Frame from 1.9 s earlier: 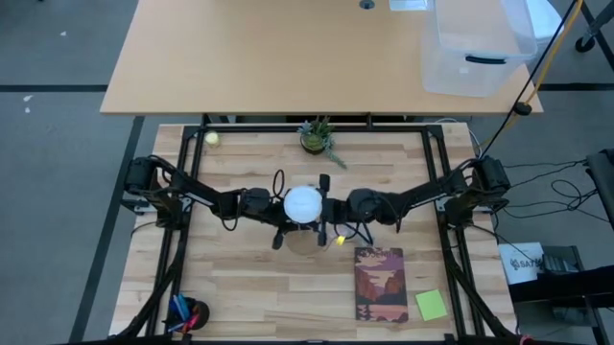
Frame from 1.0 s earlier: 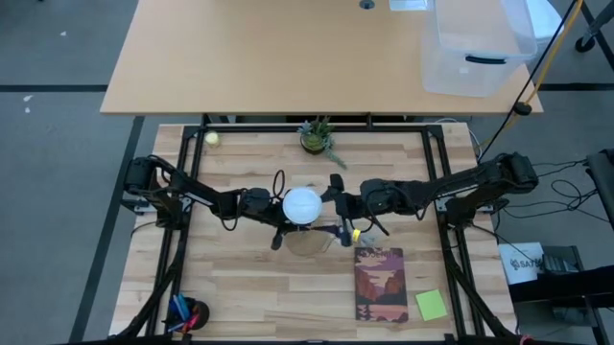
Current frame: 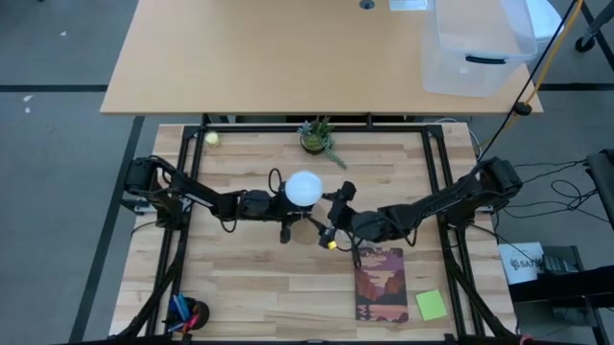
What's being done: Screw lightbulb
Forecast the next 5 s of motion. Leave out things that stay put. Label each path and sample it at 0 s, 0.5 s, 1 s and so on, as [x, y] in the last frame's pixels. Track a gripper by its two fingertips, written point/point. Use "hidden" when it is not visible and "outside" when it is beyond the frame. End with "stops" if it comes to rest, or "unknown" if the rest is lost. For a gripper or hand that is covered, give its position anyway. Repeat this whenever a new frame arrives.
white light bulb: [303, 189] [302, 185] [301, 186] [300, 187] [297, 192] [295, 199] [297, 201] [300, 203] stops
robot's left gripper: [310, 212]/[310, 215] [310, 208]/[310, 211] [310, 208]/[310, 211] [309, 208]/[310, 211] [310, 217]/[310, 219] [309, 226]/[308, 229] stops
robot's right gripper: [306, 214]/[315, 195] [301, 204]/[314, 187] [296, 197]/[308, 180] [295, 194]/[303, 183] [296, 200]/[301, 187] [295, 208]/[295, 194] [302, 215]/[297, 202] [303, 216]/[298, 203] [310, 215]/[304, 195] [321, 210]/[317, 191] [324, 216]/[323, 198]

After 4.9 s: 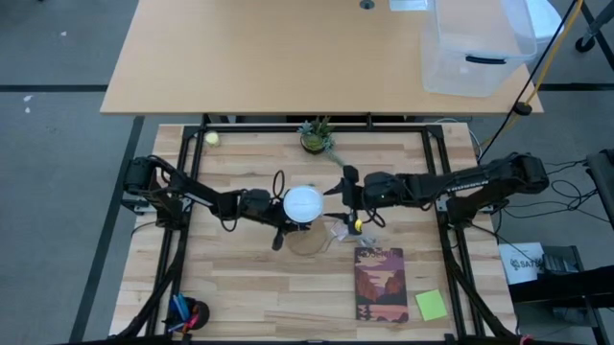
robot's right gripper: [325, 214]/[324, 195] [318, 224]/[320, 204] [306, 217]/[312, 198] [305, 209]/[311, 191] [301, 207]/[306, 188] [299, 206]/[301, 190] [299, 206]/[299, 191] [306, 210]/[301, 196] [306, 213]/[300, 196] [297, 208]/[300, 186] [291, 209]/[297, 187]

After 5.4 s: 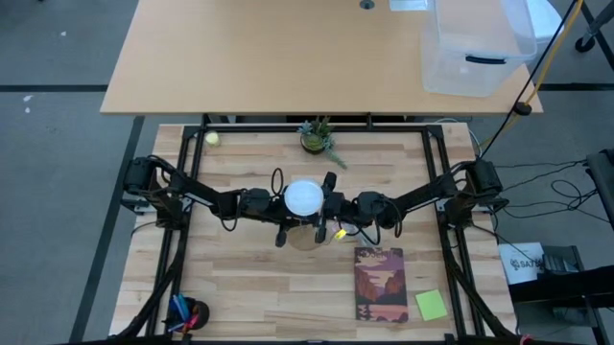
white light bulb: [304, 197] [304, 200] [309, 202] [303, 212] [301, 217] [302, 211] [302, 203] [303, 195] [303, 184] stops
wooden lamp base with socket: [306, 230] [306, 231] [304, 234] [304, 240] [304, 243] [305, 239] [306, 233] [307, 228] [307, 220] stops
robot's left gripper: [309, 223]/[309, 226] [309, 224]/[309, 227] [308, 229]/[308, 232] [307, 234]/[306, 237] [306, 237]/[305, 240] [307, 234]/[306, 237] [309, 225]/[309, 228] [310, 218]/[310, 221] [309, 208]/[310, 211] stops
robot's right gripper: [292, 206]/[295, 194] [292, 212]/[293, 201] [300, 216]/[296, 205] [296, 229]/[290, 219] [297, 236]/[290, 224] [299, 241]/[287, 221] [304, 220]/[296, 197] [307, 213]/[303, 192] [303, 209]/[306, 188] [297, 200]/[305, 180] [296, 193]/[302, 179]

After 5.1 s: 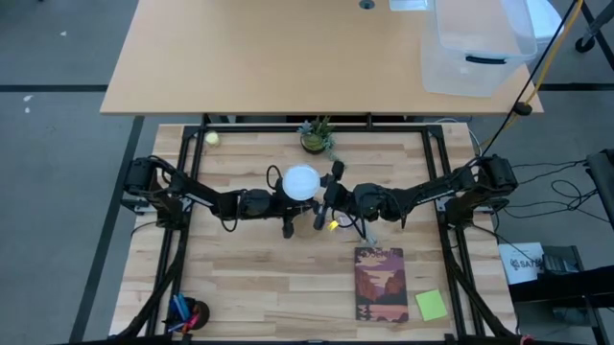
white light bulb: [301, 182] [298, 187] [301, 194] [306, 202] [310, 206] [310, 209] [309, 212] [304, 210] [302, 200] [303, 187] [303, 180]
wooden lamp base with socket: [307, 217] [307, 218] [307, 224] [305, 232] [304, 237] [303, 239] [303, 240] [304, 239] [305, 233] [305, 223] [306, 217]
robot's left gripper: [309, 205]/[309, 207] [309, 211]/[310, 214] [310, 218]/[309, 221] [309, 229]/[308, 232] [307, 236]/[306, 239] [307, 236]/[306, 239] [307, 236]/[306, 239] [307, 234]/[306, 237] [310, 222]/[310, 225] [309, 205]/[310, 208] [309, 204]/[309, 207]
robot's right gripper: [296, 191]/[301, 179] [295, 196]/[298, 184] [298, 201]/[298, 188] [304, 214]/[300, 202] [307, 221]/[301, 209] [308, 224]/[301, 212] [307, 227]/[301, 214] [305, 227]/[297, 208] [316, 211]/[313, 189] [315, 203]/[319, 183] [294, 193]/[304, 176]

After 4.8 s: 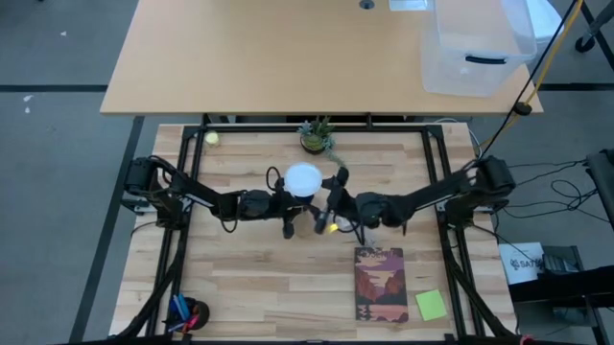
white light bulb: [303, 179] [302, 181] [301, 184] [304, 191] [309, 200] [307, 201] [304, 199] [303, 196] stops
wooden lamp base with socket: [306, 217] [306, 217] [306, 219] [306, 223] [305, 230] [305, 231] [305, 231] [305, 229] stops
robot's left gripper: [309, 204]/[310, 207] [309, 204]/[309, 207] [309, 209]/[309, 212] [309, 219]/[309, 222] [308, 228]/[308, 231] [309, 227]/[308, 230] [309, 225]/[308, 228] [309, 224]/[308, 227] [310, 217]/[310, 220] [310, 211]/[310, 214] [310, 211]/[310, 213]
robot's right gripper: [300, 198]/[308, 181] [291, 191]/[300, 174] [293, 191]/[297, 178] [298, 198]/[298, 185] [302, 211]/[298, 198] [301, 214]/[297, 198] [301, 216]/[296, 197] [302, 214]/[299, 195] [301, 207]/[304, 188] [296, 205]/[301, 188] [296, 201]/[299, 191]

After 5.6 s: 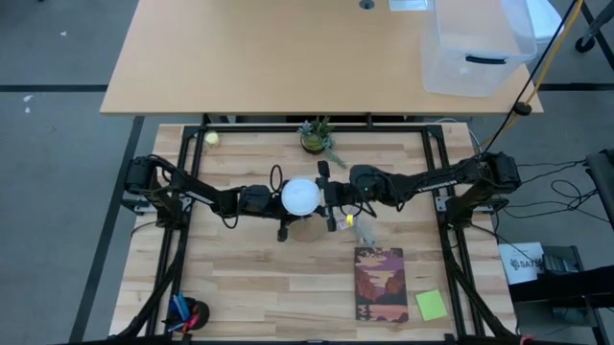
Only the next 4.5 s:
white light bulb: [300, 196] [305, 207] [309, 216] [310, 219] [309, 219] [309, 222] [312, 227] [311, 229] stops
wooden lamp base with socket: [306, 224] [305, 232] [305, 238] [305, 240] [306, 242] [305, 246] [304, 251] [304, 253] stops
robot's left gripper: [310, 218]/[310, 221] [309, 228]/[308, 231] [309, 238]/[307, 241] [310, 239]/[309, 242] [312, 239]/[311, 241] [308, 245]/[306, 247] [308, 251]/[306, 253] stops
robot's right gripper: [296, 206]/[295, 195] [300, 215]/[296, 204] [303, 226]/[298, 216] [307, 233]/[301, 223] [306, 232]/[299, 220] [305, 233]/[298, 222] [307, 239]/[300, 229] [310, 242]/[301, 232] [306, 243]/[295, 227] [310, 247]/[298, 229]

